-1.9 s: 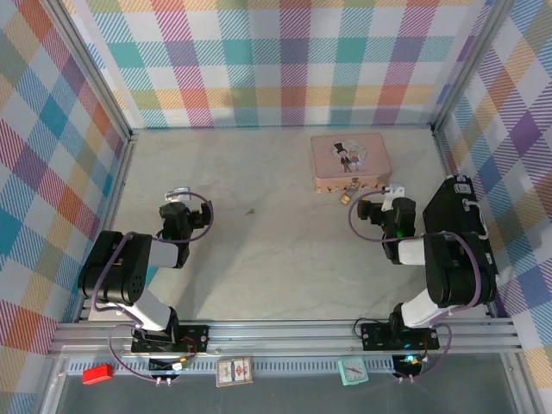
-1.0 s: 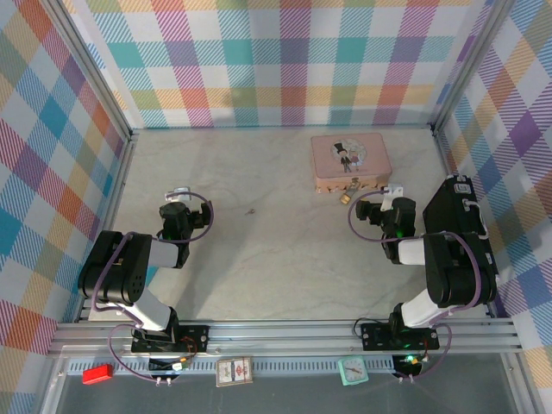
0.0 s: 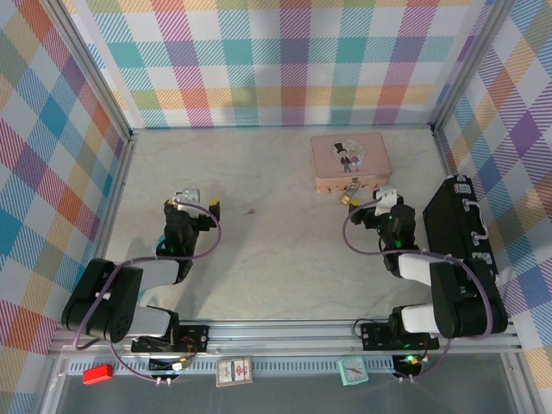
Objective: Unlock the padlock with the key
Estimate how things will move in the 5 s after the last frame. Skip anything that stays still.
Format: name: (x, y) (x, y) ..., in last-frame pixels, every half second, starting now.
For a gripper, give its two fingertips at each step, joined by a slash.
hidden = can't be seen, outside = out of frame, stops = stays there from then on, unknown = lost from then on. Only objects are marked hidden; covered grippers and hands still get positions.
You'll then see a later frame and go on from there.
small metal key: (250, 211) (250, 211) (250, 211) (250, 211) hidden hidden hidden hidden hidden (277, 223) (283, 222)
robot's left gripper: (180, 198)/(211, 200) (163, 182)/(195, 171) (170, 223)/(199, 209) (167, 243)/(197, 232) (167, 243)/(197, 232) (172, 243)/(201, 234) (172, 243)/(202, 234) (172, 243)/(201, 234) (172, 243)/(202, 234) (183, 240)/(212, 233) (226, 223)/(244, 217)
robot's right gripper: (355, 201)/(384, 195) (362, 179)/(394, 175) (358, 206)/(383, 215) (299, 206)/(324, 207) (248, 210)/(266, 208) (245, 210)/(257, 209) (246, 209)/(256, 208) (251, 210)/(254, 210) (256, 216)/(256, 216) (272, 216)/(273, 216) (296, 224)/(297, 224)

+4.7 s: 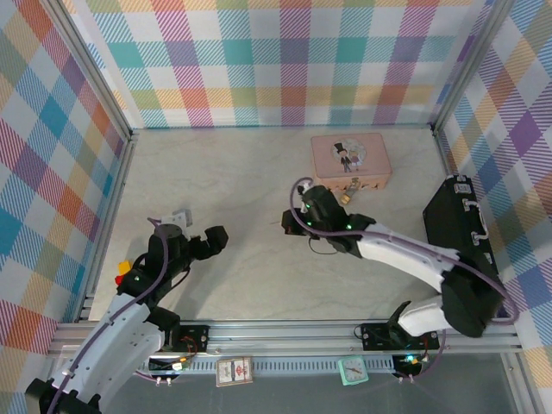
small metal key: (277, 223) (287, 222) (292, 220) (292, 217) (292, 210) (287, 213) (281, 215) (279, 216) (279, 216) hidden hidden
robot's left gripper: (197, 237)/(223, 230) (251, 221)/(266, 215) (276, 221)/(284, 212) (277, 222)/(283, 213) (273, 223)/(284, 221) (273, 220)/(281, 230) (277, 219)/(281, 226) (278, 220)/(279, 223) (277, 219)/(277, 219) (279, 207)/(279, 207) (282, 215)/(282, 215)
robot's right gripper: (283, 219)/(283, 219) (300, 222)/(300, 222) (299, 217)/(300, 216) (297, 214)/(297, 214) (298, 202)/(298, 202) (292, 205)/(292, 205) (284, 208)/(284, 209) (282, 210)/(282, 210) (282, 210)/(283, 210) (302, 204)/(310, 210) (306, 217)/(310, 226)

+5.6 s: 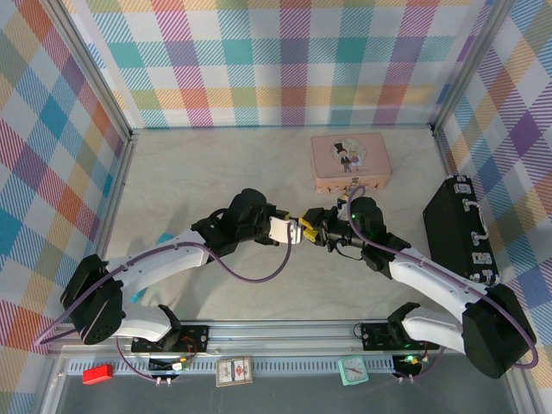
robot's left gripper: (290, 219)/(290, 219) (289, 221)/(289, 221) (292, 226)/(292, 226) (292, 225)/(292, 227) (272, 195)/(277, 202) (274, 208)/(279, 207) (280, 207)/(282, 204) (279, 205)/(280, 203) (282, 204)/(282, 204) (268, 195)/(268, 195) (273, 205)/(273, 205)
robot's right gripper: (299, 219)/(301, 226) (298, 222)/(300, 227) (296, 224)/(297, 227) (298, 226)/(298, 227) (304, 218)/(304, 218) (292, 211)/(292, 211) (288, 207)/(288, 207) (288, 207)/(288, 207) (287, 207)/(287, 207) (289, 207)/(294, 212) (282, 211)/(284, 211)

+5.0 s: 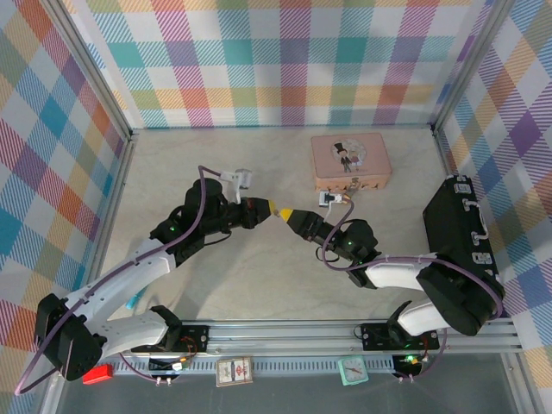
small metal key: (277, 213) (276, 213) (277, 213) (277, 213) (315, 209) (363, 204) (379, 208) (387, 214) (392, 218) stops
robot's left gripper: (273, 205)/(273, 205) (277, 205)/(277, 205) (278, 205)/(278, 205) (278, 205)/(278, 205) (266, 204)/(276, 204) (280, 199)/(291, 198) (327, 204)/(338, 205) (334, 195)/(344, 197) (342, 191)/(351, 193) (347, 190)/(352, 191) (348, 192)/(355, 194)
robot's right gripper: (282, 211)/(284, 211) (279, 213)/(279, 213) (279, 213)/(279, 213) (280, 214)/(280, 214) (296, 201)/(296, 201) (361, 206)/(361, 206) (397, 221)/(397, 221) (394, 223)/(394, 223) stops

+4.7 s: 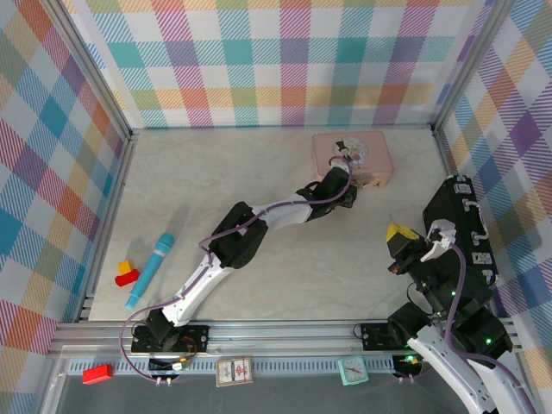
small metal key: (392, 219) (392, 219) (390, 218) (389, 217) (384, 216) (370, 216) (365, 217) (363, 217) (359, 218) (350, 215) (340, 218)
pink tin box: (353, 160) (353, 160) (350, 164) (347, 168) (343, 174) (335, 185) (334, 187) (334, 187) (328, 188) (300, 192) (264, 193)
robot's left gripper: (347, 190)/(353, 191) (348, 192)/(357, 194) (347, 193)/(358, 195) (348, 196)/(353, 197) (328, 208)/(332, 208) (311, 224)/(318, 226) (309, 226)/(319, 229) (318, 221)/(327, 223) (317, 222)/(319, 223) (288, 227)/(290, 227) (257, 230)/(259, 229)
robot's right gripper: (391, 225)/(391, 225) (391, 225)/(391, 225) (391, 225)/(391, 225) (391, 225)/(391, 225) (385, 223)/(385, 223) (369, 222)/(369, 222) (365, 222)/(365, 222) (365, 222)/(365, 222) (361, 222)/(361, 222) (352, 220)/(352, 220) (341, 224)/(341, 224)

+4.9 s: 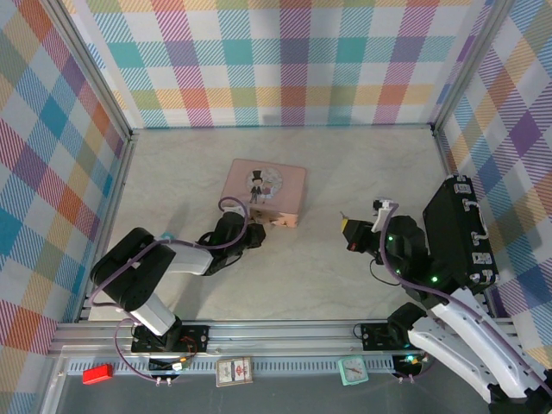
small metal key: (342, 215) (332, 233) (321, 248) (313, 251) (301, 255) (294, 249) (290, 245) stops
robot's left gripper: (260, 229)/(262, 229) (268, 235)/(270, 234) (276, 234)/(278, 234) (279, 233)/(281, 233) (278, 234)/(279, 233) (279, 232)/(280, 231) stops
robot's right gripper: (344, 222)/(344, 222) (329, 234)/(329, 234) (321, 253)/(322, 253) (314, 254)/(314, 254) (302, 262)/(302, 262) (294, 252)/(294, 252) (292, 246)/(292, 246) stops

